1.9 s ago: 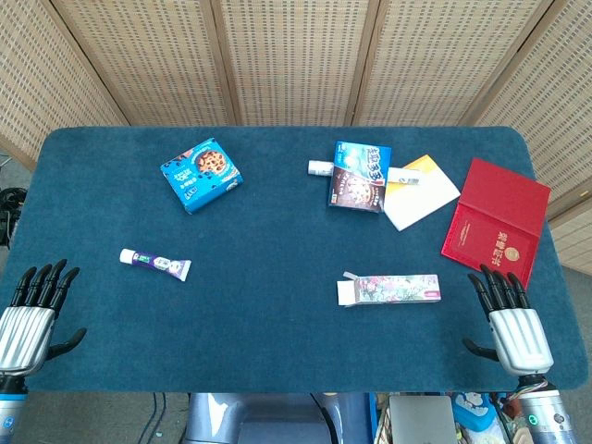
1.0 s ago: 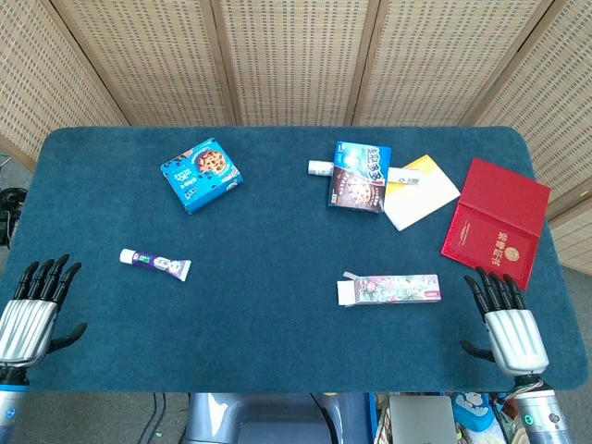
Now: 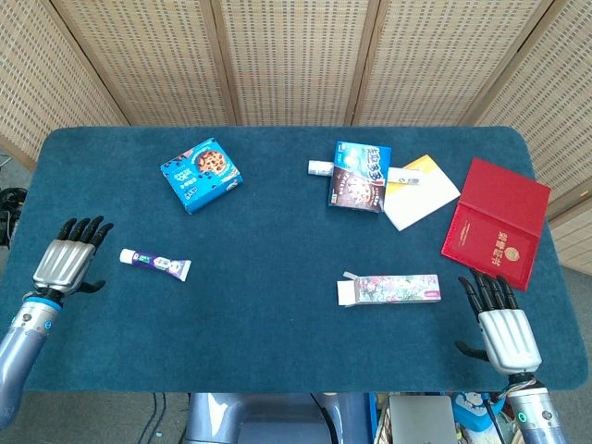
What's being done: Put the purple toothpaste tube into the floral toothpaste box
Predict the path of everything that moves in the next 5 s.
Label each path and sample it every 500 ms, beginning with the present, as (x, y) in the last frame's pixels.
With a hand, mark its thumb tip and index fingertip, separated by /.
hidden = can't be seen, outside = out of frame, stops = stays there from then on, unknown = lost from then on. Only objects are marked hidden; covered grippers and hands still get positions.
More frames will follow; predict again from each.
purple toothpaste tube: (155, 264) (155, 264) (155, 264) (155, 264) (155, 263) (157, 267) (162, 263) (161, 254) (156, 247) stops
left robot hand: (105, 282)/(112, 225) (117, 279)/(127, 230) (127, 277)/(137, 236) (135, 275)/(145, 240) (140, 275)/(147, 245) (144, 276)/(149, 251) (150, 272)/(155, 247) (152, 263)/(157, 237) (150, 255)/(153, 229) stops
right robot hand: (456, 342)/(459, 277) (458, 340)/(462, 276) (461, 340)/(466, 275) (462, 339)/(467, 275) (462, 339)/(468, 274) (463, 338)/(470, 274) (463, 338)/(470, 274) (461, 339)/(467, 274) (453, 341)/(457, 277) (422, 332)/(418, 268) (405, 321)/(397, 257)

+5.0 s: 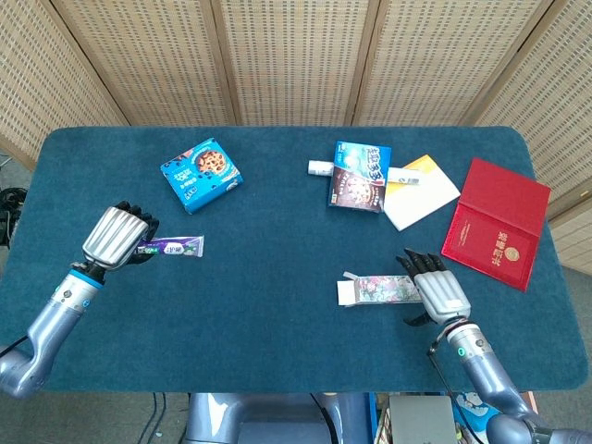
purple toothpaste tube: (161, 246) (160, 246) (157, 245) (157, 245) (170, 248) (190, 253) (207, 260) (226, 273) (228, 273) (233, 274) (241, 276)
floral toothpaste box: (391, 290) (391, 290) (391, 291) (390, 291) (381, 290) (364, 290) (339, 290) (327, 285) (325, 283) stops
left robot hand: (153, 254)/(157, 228) (152, 254)/(157, 228) (150, 254)/(155, 228) (150, 253)/(154, 228) (162, 257)/(166, 230) (182, 262)/(186, 235) (199, 269)/(204, 243) (216, 281)/(223, 253) (219, 281)/(225, 253) (224, 282)/(230, 255) (232, 285)/(238, 259)
right robot hand: (405, 321)/(397, 257) (396, 316)/(391, 260) (389, 312)/(388, 268) (384, 307)/(386, 271) (373, 306)/(377, 270) (356, 306)/(360, 270) (332, 306)/(337, 269) (319, 301)/(324, 265) (318, 299)/(323, 263) stops

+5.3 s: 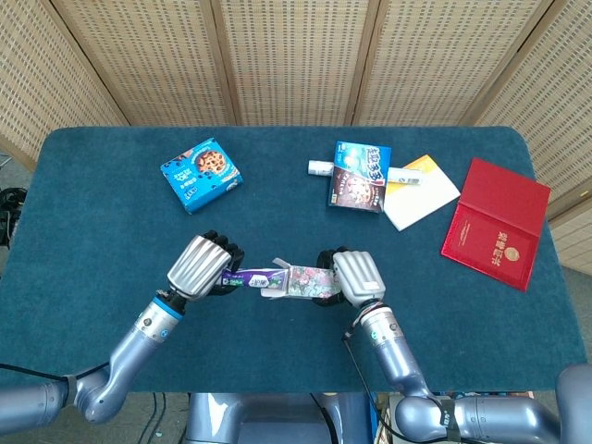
purple toothpaste tube: (246, 277) (253, 278) (259, 278) (269, 280) (273, 281) (275, 281) (273, 278) (271, 272) (266, 262) (266, 257) (269, 255)
floral toothpaste box: (320, 283) (316, 283) (310, 286) (304, 287) (303, 286) (299, 288) (300, 288) (305, 285) (315, 279) (320, 277) (322, 278)
left robot hand: (237, 287)/(242, 260) (243, 288)/(248, 262) (249, 287)/(254, 260) (258, 289)/(262, 263) (261, 289)/(265, 263) (261, 289)/(267, 264) (259, 285)/(266, 260) (256, 278)/(264, 251) (253, 270)/(261, 240) (256, 266)/(264, 234) (258, 263)/(267, 233)
right robot hand: (313, 300)/(318, 264) (308, 298)/(315, 262) (303, 301)/(310, 265) (297, 303)/(305, 266) (294, 302)/(303, 265) (291, 302)/(300, 266) (288, 302)/(299, 265) (291, 297)/(304, 262) (303, 288)/(316, 255) (310, 284)/(323, 253) (312, 284)/(325, 252)

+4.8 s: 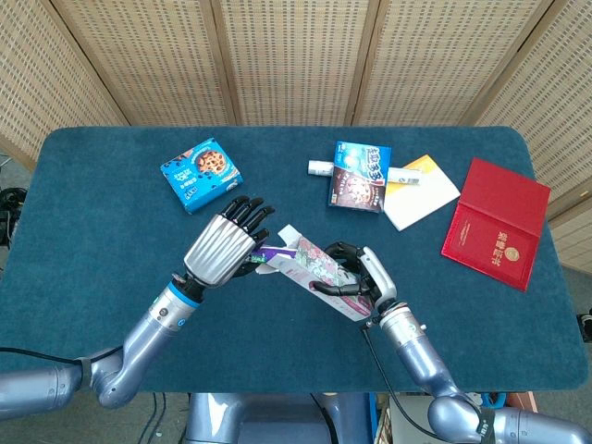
purple toothpaste tube: (268, 255) (270, 253) (274, 248) (280, 237) (292, 225) (331, 208) (391, 206) (426, 261) (414, 274) (421, 290) (413, 302)
floral toothpaste box: (322, 277) (322, 278) (322, 277) (327, 276) (331, 272) (366, 264) (407, 257) (425, 257) (412, 272) (419, 289) (412, 301)
left robot hand: (258, 264)/(267, 233) (259, 261)/(267, 232) (263, 254)/(272, 227) (265, 258)/(302, 210) (265, 253)/(298, 199) (218, 246)/(242, 186) (186, 249)/(203, 190) (182, 251)/(199, 192) (171, 261)/(188, 203) (157, 272)/(169, 214) (144, 282)/(151, 224)
right robot hand: (312, 284)/(325, 253) (313, 284)/(325, 252) (315, 279)/(326, 249) (320, 277)/(328, 248) (331, 274)/(337, 245) (366, 266)/(373, 238) (409, 258)/(413, 229) (426, 264)/(430, 235) (401, 281)/(417, 249) (412, 302)/(425, 271) (413, 320)/(421, 286)

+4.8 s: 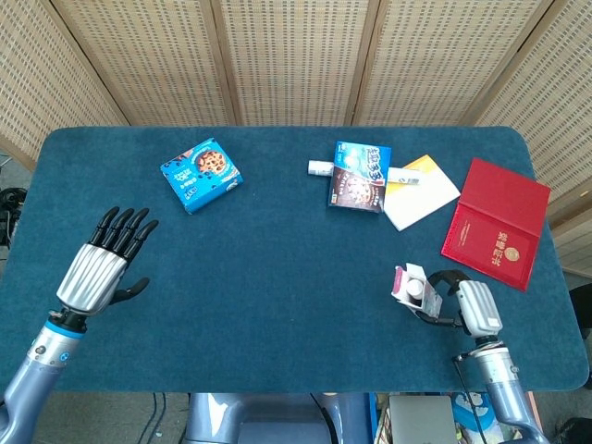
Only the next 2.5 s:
purple toothpaste tube: (420, 295) (403, 312) (389, 316) (377, 319) stops
floral toothpaste box: (419, 294) (401, 312) (386, 316) (373, 320) stops
left robot hand: (148, 279)/(157, 222) (137, 286)/(142, 228) (137, 288)/(142, 230) (134, 294)/(136, 235) (112, 312)/(108, 253) (89, 336)/(83, 277)
right robot hand: (416, 313)/(429, 280) (407, 330)/(408, 294) (399, 334)/(401, 282) (400, 335)/(402, 271) (440, 327)/(443, 263) (475, 329)/(485, 266)

